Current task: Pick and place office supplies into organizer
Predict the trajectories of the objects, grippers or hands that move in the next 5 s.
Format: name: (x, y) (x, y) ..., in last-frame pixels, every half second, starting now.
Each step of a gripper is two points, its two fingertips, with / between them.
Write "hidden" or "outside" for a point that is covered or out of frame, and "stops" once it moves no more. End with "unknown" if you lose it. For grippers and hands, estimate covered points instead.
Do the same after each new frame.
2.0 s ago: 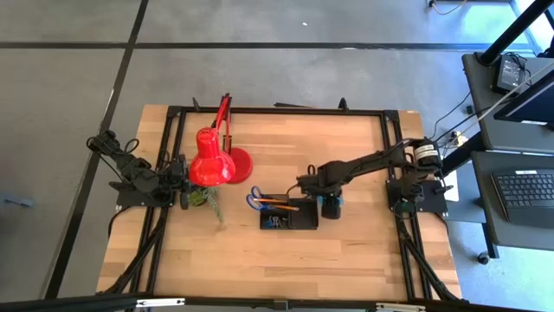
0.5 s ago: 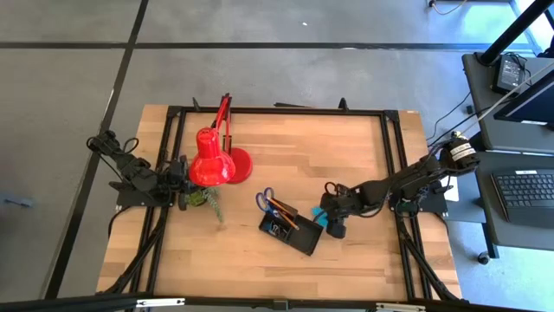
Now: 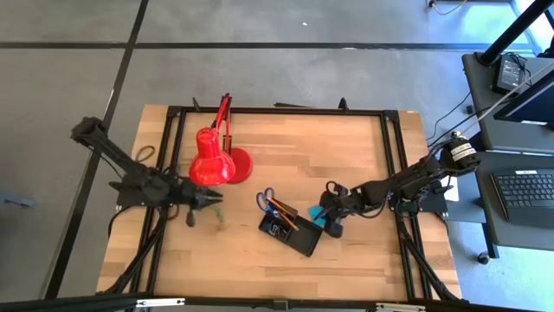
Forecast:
blue sticky note pad: (319, 215) (330, 224) (343, 239) stops
black desk organizer with supplies: (291, 228) (291, 230) (291, 231) (291, 231) (291, 231) (291, 231) (291, 231) (290, 230) (289, 221) (288, 206) (289, 196)
robot's left gripper: (222, 196)/(222, 199) (245, 215)/(244, 218) (255, 229)/(255, 232) (262, 241)/(262, 244) (267, 243)/(266, 245) (268, 243)/(268, 246) (269, 243)/(268, 245) (269, 242)/(268, 244) (269, 242)/(268, 244) (268, 224)/(268, 226) (269, 213)/(269, 215)
robot's right gripper: (325, 220)/(327, 213) (332, 227)/(333, 219) (351, 238)/(352, 230) (348, 244)/(349, 236) (345, 245)/(346, 236) (337, 246)/(338, 238) (314, 272)/(311, 262) (305, 284)/(303, 274) (304, 259)/(305, 250) (301, 234)/(303, 226) (300, 218)/(302, 210)

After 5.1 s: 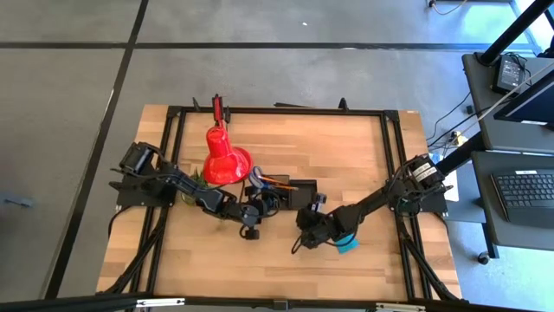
blue sticky note pad: (345, 241) (345, 241) (345, 241) (342, 241) (319, 244) (306, 241) (292, 238) stops
robot's left gripper: (270, 212)/(270, 214) (270, 226)/(270, 229) (271, 237)/(268, 244) (271, 236)/(269, 244) (273, 231)/(271, 239) (275, 226)/(273, 233) (283, 232)/(279, 238) (281, 231)/(277, 237) (285, 231)/(280, 236) (289, 229)/(284, 234) (283, 231)/(279, 236)
robot's right gripper: (300, 217)/(302, 209) (308, 231)/(309, 222) (342, 243)/(342, 234) (348, 247)/(348, 238) (326, 248)/(326, 239) (307, 242)/(307, 234) (300, 245)/(300, 237) stops

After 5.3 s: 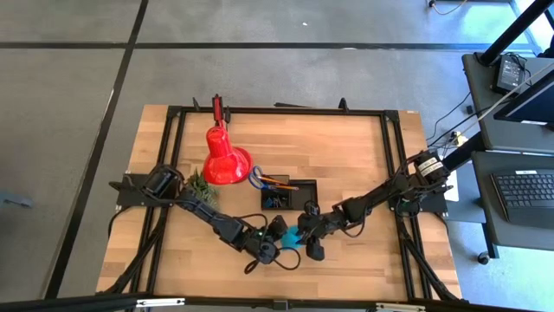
robot's left gripper: (281, 235)/(276, 238) (278, 237)/(273, 240) (279, 235)/(275, 239) (285, 234)/(281, 237) (290, 222)/(287, 226) (288, 228)/(284, 231) (285, 230)/(282, 236) (284, 233)/(281, 239) (284, 235)/(281, 241) stops
robot's right gripper: (298, 243)/(298, 235) (298, 243)/(298, 235) (299, 244)/(299, 236) (299, 243)/(299, 236) (298, 242)/(298, 235) (298, 241)/(298, 233) (296, 240)/(297, 233) (294, 239)/(294, 233) (288, 238)/(289, 232) (290, 239)/(291, 233) (292, 242)/(293, 236)

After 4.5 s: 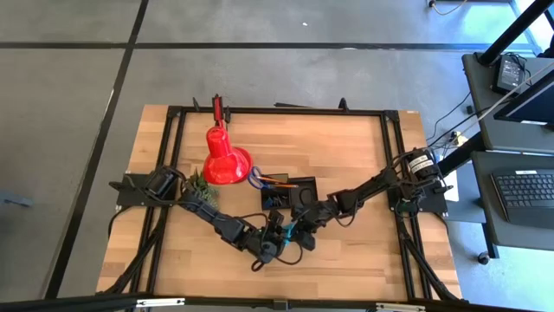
blue sticky note pad: (286, 233) (285, 235) (284, 235) (283, 235) (283, 236) (281, 236) (283, 232) (293, 222) stops
robot's left gripper: (282, 235)/(279, 241) (280, 234)/(277, 242) (280, 234)/(277, 242) (279, 233)/(276, 241) (278, 236)/(276, 241) (276, 236)/(275, 238) (277, 230)/(277, 230) (292, 220)/(292, 220) stops
robot's right gripper: (290, 239)/(291, 233) (292, 242)/(293, 236) (293, 242)/(294, 236) (290, 240)/(291, 235) (289, 241)/(290, 235) (292, 243)/(292, 236) (309, 235)/(308, 227) (307, 237)/(305, 227) (305, 227)/(303, 217) (302, 226)/(301, 217) (301, 222)/(301, 221)

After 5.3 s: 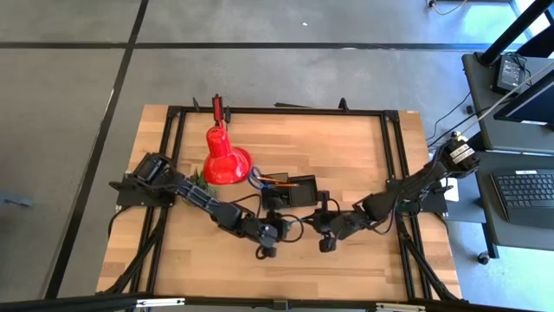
blue sticky note pad: (296, 219) (300, 209) (304, 201) (304, 195) (302, 191) stops
robot's left gripper: (291, 224)/(290, 230) (273, 225)/(272, 234) (268, 227)/(267, 235) (268, 226)/(267, 233) (270, 219)/(269, 226) (270, 218)/(270, 225) (270, 216)/(270, 224) (270, 217)/(270, 225) (266, 204)/(267, 212) (244, 191)/(246, 199) (228, 214)/(225, 221)
robot's right gripper: (301, 220)/(301, 220) (302, 210)/(302, 210) (311, 203)/(311, 203) (309, 195)/(309, 195) (308, 189)/(308, 189) (305, 189)/(305, 189) (305, 190)/(304, 187) (306, 196)/(306, 188) (311, 191)/(311, 183) (315, 185)/(315, 176) (315, 184)/(315, 175)

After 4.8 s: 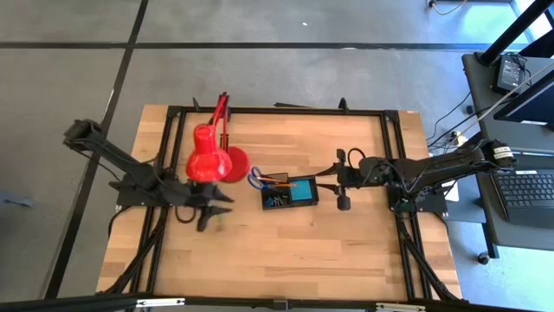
robot's left gripper: (235, 201)/(234, 208) (216, 220)/(211, 227) (206, 198)/(202, 206) (208, 163)/(210, 170) (200, 134)/(204, 140) (192, 123)/(197, 127) (196, 122)/(201, 126) (191, 119)/(197, 123) stops
robot's right gripper: (315, 185)/(315, 176) (315, 183)/(315, 174) (315, 184)/(315, 175) (315, 180)/(316, 171) (315, 175)/(316, 166) (315, 175)/(316, 166) (316, 172)/(317, 164) (325, 156)/(325, 149) (340, 148)/(342, 141) (348, 142)/(349, 136) (351, 132)/(353, 128)

